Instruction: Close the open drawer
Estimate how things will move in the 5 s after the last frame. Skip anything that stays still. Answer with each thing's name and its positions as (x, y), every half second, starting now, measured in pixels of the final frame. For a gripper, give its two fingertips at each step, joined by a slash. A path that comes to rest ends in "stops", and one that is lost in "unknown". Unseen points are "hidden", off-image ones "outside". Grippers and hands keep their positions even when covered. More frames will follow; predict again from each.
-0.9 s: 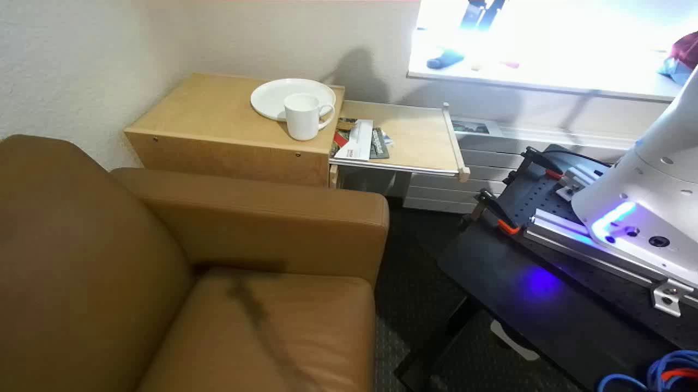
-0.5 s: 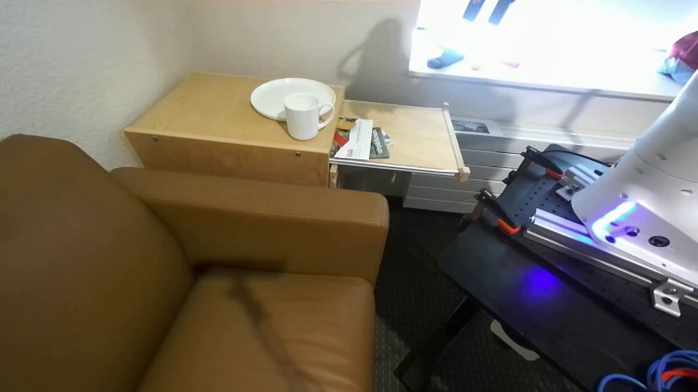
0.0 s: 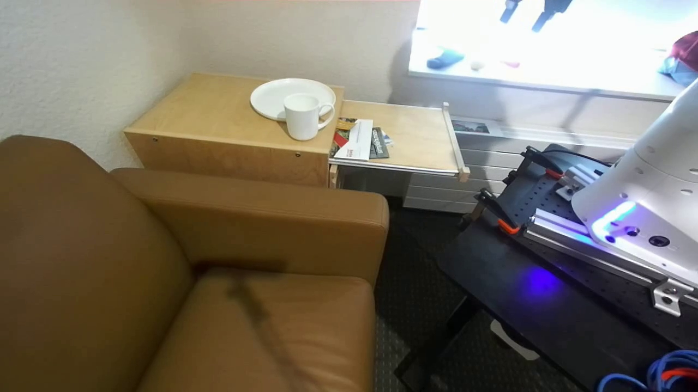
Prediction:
light wooden drawer: (396, 138) (396, 138) (396, 138) (396, 138) (396, 138) (396, 138) (389, 138) (380, 137) (370, 136) (358, 135) (356, 135)
stack of papers and leaflets: (360, 140) (360, 140) (360, 140) (360, 140) (360, 140) (360, 140) (353, 140) (344, 139) (335, 138) (322, 137) (320, 137)
gripper: (533, 30)/(505, 22) (538, 38)/(508, 29) (551, 91)/(518, 88) (545, 100)/(513, 96) (531, 119)/(499, 117) (512, 135)/(481, 134) (510, 136)/(480, 134) (488, 149)/(459, 146) (461, 152)/(434, 146) (448, 153)/(421, 146) (448, 155)/(421, 149)

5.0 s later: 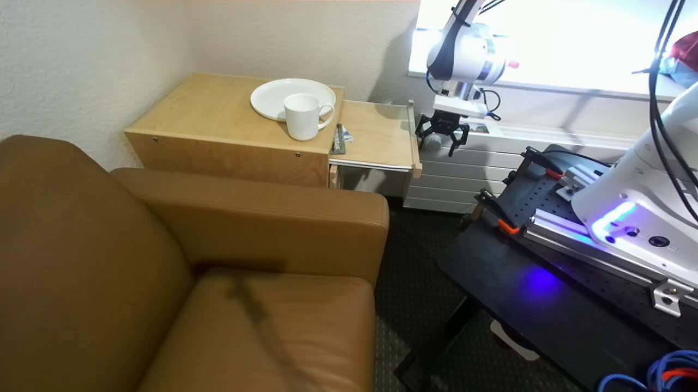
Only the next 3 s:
light wooden drawer: (356, 135) (335, 133) (317, 131) (300, 130) (299, 130) (292, 129) (285, 129)
gripper: (448, 155)/(421, 149) (425, 149)/(399, 143) (402, 138)/(377, 129) (415, 139)/(390, 129) (399, 148)/(374, 138) (386, 153)/(364, 140) (368, 140)/(349, 121)

